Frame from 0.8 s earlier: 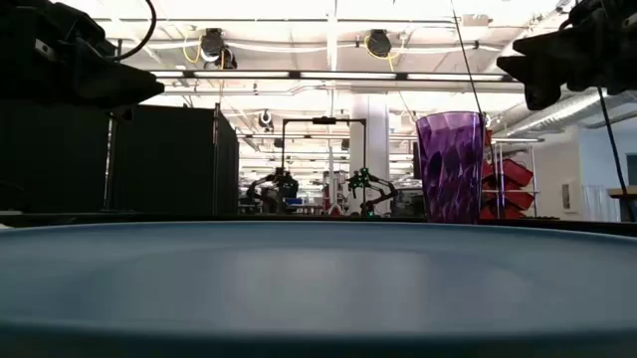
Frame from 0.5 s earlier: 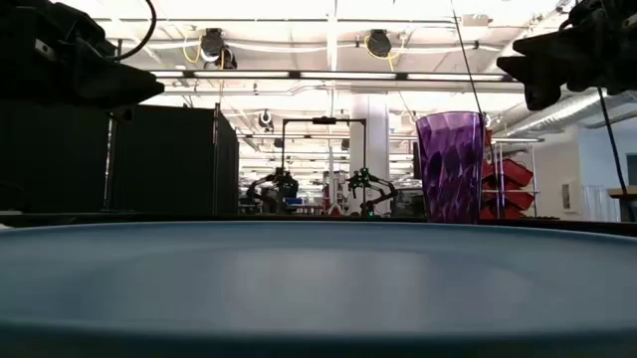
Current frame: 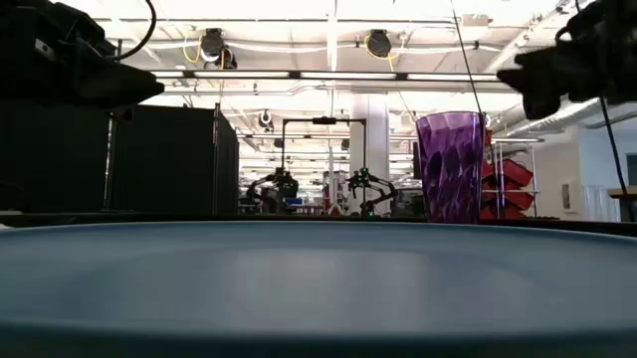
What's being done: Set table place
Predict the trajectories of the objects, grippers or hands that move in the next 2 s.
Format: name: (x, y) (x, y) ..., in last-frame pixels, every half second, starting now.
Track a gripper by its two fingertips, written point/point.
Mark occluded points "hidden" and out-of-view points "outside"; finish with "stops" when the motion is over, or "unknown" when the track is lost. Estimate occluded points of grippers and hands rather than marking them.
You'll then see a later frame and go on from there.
right gripper: (497, 75)/(516, 59) (500, 85)/(519, 70) stops

